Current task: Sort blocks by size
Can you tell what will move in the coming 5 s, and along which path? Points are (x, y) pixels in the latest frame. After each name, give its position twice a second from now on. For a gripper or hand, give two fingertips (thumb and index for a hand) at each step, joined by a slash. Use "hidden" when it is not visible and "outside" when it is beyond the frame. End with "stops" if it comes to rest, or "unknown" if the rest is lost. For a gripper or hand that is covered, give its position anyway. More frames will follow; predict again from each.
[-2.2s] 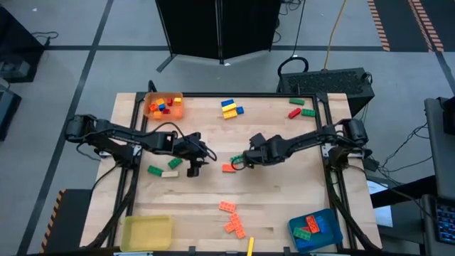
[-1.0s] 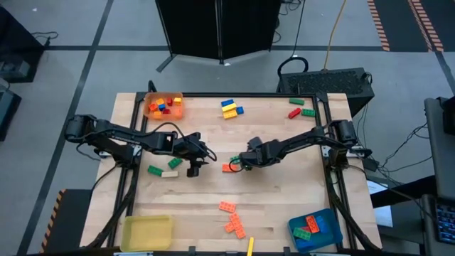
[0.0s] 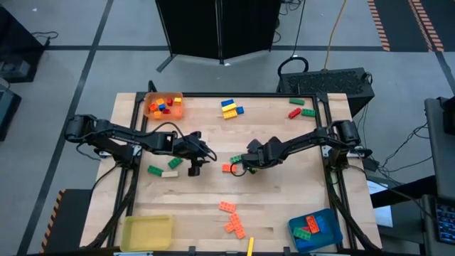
robot's left gripper: (210, 152)/(210, 161) (210, 150)/(210, 159) (212, 149)/(211, 159) (211, 150)/(211, 159) (208, 151)/(208, 160) (209, 150)/(209, 159) (209, 150)/(209, 159) (209, 149)/(209, 158) (217, 150)/(215, 159) (224, 155)/(222, 163) (227, 158)/(224, 166)
robot's right gripper: (257, 155)/(263, 149) (257, 152)/(263, 146) (264, 152)/(269, 146) (263, 151)/(262, 143) (258, 148)/(254, 141) (259, 148)/(253, 142) (256, 149)/(254, 145) (248, 148)/(247, 145) (234, 159)/(234, 155) (231, 164)/(230, 161) (230, 164)/(229, 160)

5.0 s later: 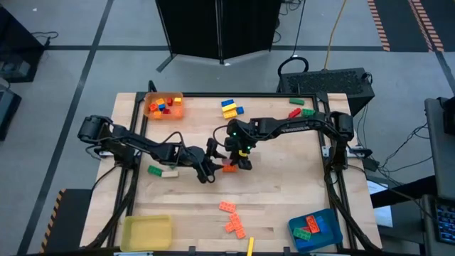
pink wooden block: (230, 161) (229, 162) (217, 164) (196, 173) (169, 195) (153, 216) (155, 228) (158, 229) stops
robot's left gripper: (227, 158)/(224, 166) (226, 159)/(224, 165) (222, 159)/(221, 161) (190, 170)/(190, 172) (165, 190)/(165, 192) (149, 208)/(149, 211) (149, 224)/(148, 227) (150, 223)/(149, 227) (155, 211)/(153, 216) (177, 187)/(175, 191) (186, 174)/(185, 179)
robot's right gripper: (230, 164)/(229, 160) (230, 165)/(229, 161) (229, 166)/(228, 160) (225, 164)/(223, 156) (223, 163)/(222, 154) (228, 176)/(227, 167) (239, 192)/(237, 182) (253, 201)/(251, 190) (257, 216)/(255, 205) (264, 232)/(257, 222) (258, 235)/(248, 230)

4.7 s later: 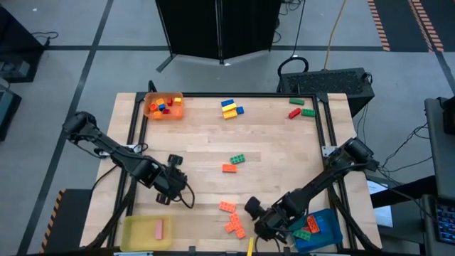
yellow wooden block: (250, 247) hidden hidden hidden hidden hidden hidden hidden (224, 184) (225, 173) (225, 168)
robot's left gripper: (182, 178)/(181, 183) (188, 174)/(187, 178) (188, 173)/(187, 178) (188, 173)/(187, 178) (189, 172)/(188, 177) (192, 169)/(191, 174) (198, 166)/(197, 171) (201, 178)/(201, 179) (205, 175)/(205, 178) (216, 162)/(217, 175) (223, 162)/(224, 176)
robot's right gripper: (261, 228)/(253, 220) (253, 243)/(243, 238) (256, 246)/(246, 241) (255, 246)/(248, 242) (249, 237)/(247, 236) (251, 229)/(249, 227) (241, 220)/(239, 217) (232, 209)/(231, 207) (226, 183)/(226, 180) (226, 173)/(227, 171) (228, 169)/(228, 166)

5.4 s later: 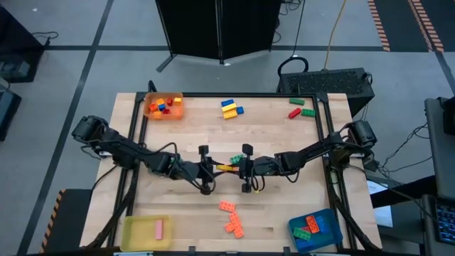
yellow wooden block: (225, 168) (225, 170) (201, 179) (173, 197) (157, 214) (159, 222) (162, 228) (164, 230) stops
robot's left gripper: (225, 165)/(225, 171) (225, 168)/(225, 172) (202, 176)/(201, 179) (171, 199)/(171, 201) (158, 216)/(157, 219) (157, 221)/(156, 223) (158, 220)/(157, 225) (157, 221)/(156, 226) (150, 223)/(148, 228) (159, 190)/(158, 195) (169, 175)/(170, 182)
robot's right gripper: (227, 169)/(227, 166) (227, 171)/(227, 168) (227, 173)/(227, 164) (225, 168)/(227, 160) (225, 168)/(227, 159) (224, 167)/(226, 159) (210, 173)/(211, 165) (192, 176)/(193, 168) (187, 174)/(188, 165) (187, 168)/(188, 160) (192, 168)/(194, 161)

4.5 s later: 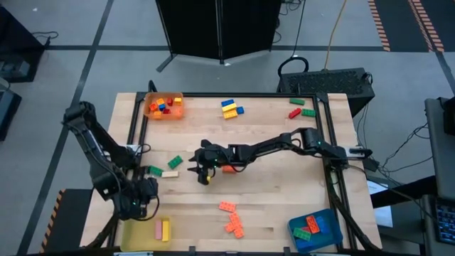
plain wooden block: (170, 174) (170, 174) hidden hidden hidden hidden hidden hidden hidden (158, 223) (158, 223)
robot's left gripper: (157, 192)/(157, 197) (169, 176)/(170, 182) (173, 172)/(174, 183) (172, 170)/(173, 180) (172, 173)/(172, 179) (171, 171)/(172, 176) (167, 179)/(167, 185) (155, 202)/(154, 207) (158, 216)/(156, 222) (156, 228)/(154, 234) (162, 222)/(160, 228)
robot's right gripper: (187, 168)/(188, 160) (192, 168)/(193, 161) (198, 169)/(200, 162) stops

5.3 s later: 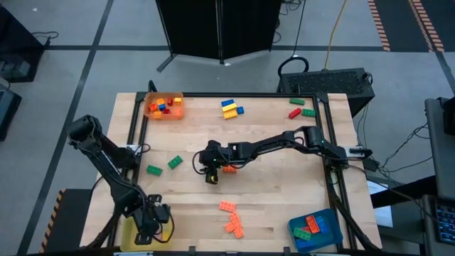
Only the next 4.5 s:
human hand: outside outside outside (243, 255)/(246, 244) (244, 248)/(246, 235) (245, 239)/(247, 226) stops
robot's left gripper: (158, 224)/(156, 232) (152, 223)/(149, 232) (167, 188)/(165, 197) (182, 156)/(183, 165) (188, 141)/(190, 148) (203, 125)/(205, 132) (212, 115)/(215, 121) (213, 110)/(217, 116) (216, 104)/(220, 110) (216, 103)/(219, 110)
robot's right gripper: (199, 169)/(200, 161) (200, 167)/(201, 160) (213, 142)/(214, 134) (232, 117)/(232, 111) (232, 107)/(230, 99) (233, 107)/(231, 99) (234, 107)/(232, 99) (234, 107)/(232, 99) (234, 109)/(233, 103) (234, 108)/(233, 105)

